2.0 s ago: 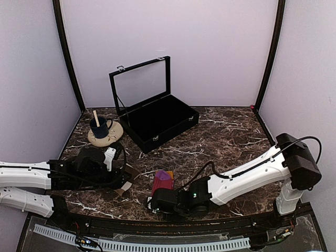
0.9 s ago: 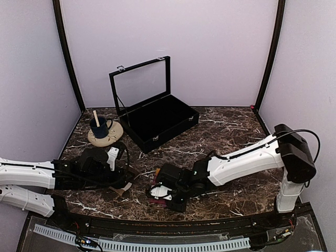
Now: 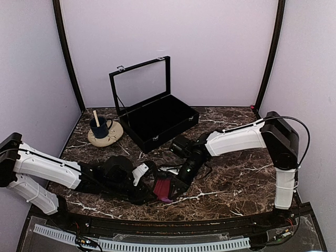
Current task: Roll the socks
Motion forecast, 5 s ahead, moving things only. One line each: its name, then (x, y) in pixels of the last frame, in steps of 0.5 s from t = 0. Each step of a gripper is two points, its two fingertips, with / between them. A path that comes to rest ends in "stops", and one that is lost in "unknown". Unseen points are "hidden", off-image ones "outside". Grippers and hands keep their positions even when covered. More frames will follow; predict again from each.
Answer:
robot's left gripper: (149, 190)/(157, 197) (158, 191)/(164, 201) (159, 195)/(163, 204) (161, 199)/(163, 202) (161, 199)/(161, 200) (163, 196)/(163, 197) (162, 200)/(162, 200) stops
robot's right gripper: (170, 198)/(170, 198) (170, 198)/(170, 198) (169, 197)/(169, 197) (170, 197)/(170, 197) (171, 197)/(171, 196) (174, 194)/(176, 193) (178, 189)/(181, 189) (178, 188)/(181, 186) (175, 197)/(178, 192) (167, 205)/(170, 196) (165, 209)/(166, 199)

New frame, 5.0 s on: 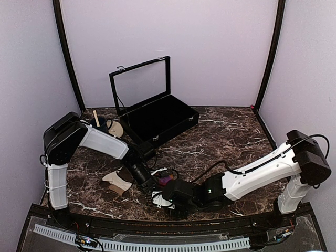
maroon, purple and orange sock: (163, 188) (163, 188) (163, 189) (163, 189) (163, 189) hidden hidden (160, 189) (162, 192) (165, 194) (169, 195)
robot's left gripper: (160, 201)/(161, 201) (160, 201)/(161, 201) (160, 202)/(160, 202) (160, 202)/(160, 202) (160, 202)/(161, 202) (161, 202)/(161, 202) (159, 201)/(160, 200) (157, 190)/(159, 190) (151, 189)/(154, 189) (148, 185)/(150, 186) (153, 188)/(156, 193)
robot's right gripper: (164, 208)/(166, 199) (166, 211)/(167, 202) (167, 207)/(168, 198) (167, 207)/(168, 198) (167, 207)/(167, 198) (166, 203)/(166, 195) (165, 201)/(165, 199) (165, 203)/(165, 202) (167, 204)/(167, 204) (170, 205)/(170, 205) (172, 205)/(172, 205)

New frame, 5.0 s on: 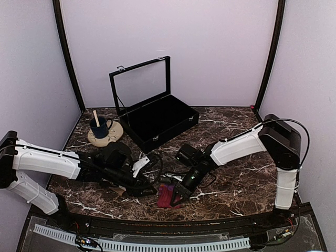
robot's left gripper: (153, 187)/(156, 192) (155, 193)/(158, 201) (163, 200)/(165, 209) (164, 198)/(165, 207) (165, 200)/(166, 207) (166, 204)/(166, 206) (167, 205)/(167, 206) (168, 207)/(168, 209) stops
robot's right gripper: (172, 205)/(172, 205) (175, 205)/(175, 205) (174, 204)/(175, 204) (174, 204)/(175, 204) (175, 204)/(175, 204) (175, 204)/(176, 204) (176, 203)/(178, 203) (178, 200)/(181, 200) (184, 196)/(188, 196) (192, 189)/(196, 189) (192, 187)/(196, 184)

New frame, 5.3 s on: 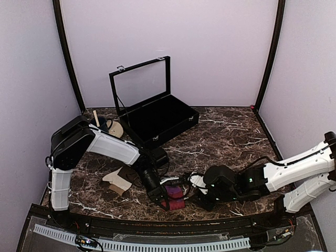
maroon, purple and orange sock: (174, 197) (174, 197) (173, 197) (173, 197) (172, 197) (170, 196) (169, 195) (168, 195) stops
robot's left gripper: (167, 209)/(167, 210) (167, 210)/(167, 210) (166, 210)/(166, 210) (165, 210)/(166, 210) (165, 210)/(165, 210) (164, 209)/(165, 209) (162, 206)/(164, 207) (157, 203)/(159, 203) (150, 199)/(153, 200) (141, 190)/(144, 192) (145, 189)/(149, 194)
robot's right gripper: (189, 199)/(194, 193) (182, 212)/(185, 202) (177, 214)/(179, 204) (176, 214)/(177, 204) (176, 211)/(177, 204) (174, 207)/(174, 205) stops

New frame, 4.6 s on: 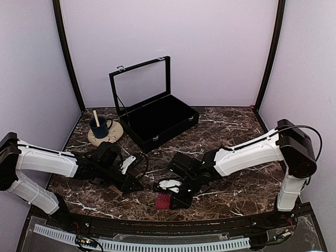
maroon, purple and orange sock: (166, 198) (167, 197) (171, 199) (173, 200) (173, 200) (174, 200) (175, 200) stops
robot's left gripper: (139, 186)/(143, 189) (147, 191)/(151, 196) (158, 195)/(161, 203) (166, 202)/(167, 211) (166, 202)/(166, 211) (168, 204)/(167, 207) (168, 204)/(168, 207) (168, 205)/(168, 207) (169, 207)/(169, 209) (169, 207)/(169, 208) (168, 210)/(169, 211)
robot's right gripper: (171, 208)/(172, 207) (173, 207)/(173, 207) (176, 208)/(176, 208) (176, 208)/(177, 208) (176, 209)/(176, 208) (176, 209)/(177, 208) (178, 208)/(179, 207) (183, 204)/(184, 203) (188, 196)/(190, 195) (198, 186)/(201, 185) (197, 192)/(201, 187)

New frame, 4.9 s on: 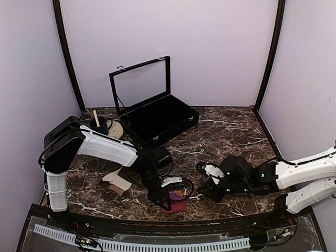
maroon, purple and orange sock: (175, 202) (174, 204) (173, 206) (172, 206) (171, 206) (169, 205) (167, 203) (165, 202) stops
robot's left gripper: (169, 209)/(169, 210) (168, 211)/(168, 212) (168, 212)/(168, 213) (168, 213)/(168, 213) (167, 213)/(167, 214) (163, 208)/(165, 209) (160, 202)/(162, 204) (154, 198)/(156, 200) (148, 189)/(152, 192) (142, 180)/(146, 185) (148, 188)/(151, 196)
robot's right gripper: (198, 190)/(201, 187) (188, 211)/(191, 204) (181, 216)/(183, 206) (179, 217)/(180, 208) (178, 213)/(178, 211) (177, 212)/(177, 210) (174, 209)/(174, 207) (174, 208)/(174, 207) (174, 208)/(175, 207) (172, 207)/(173, 206) (171, 207)/(172, 206)

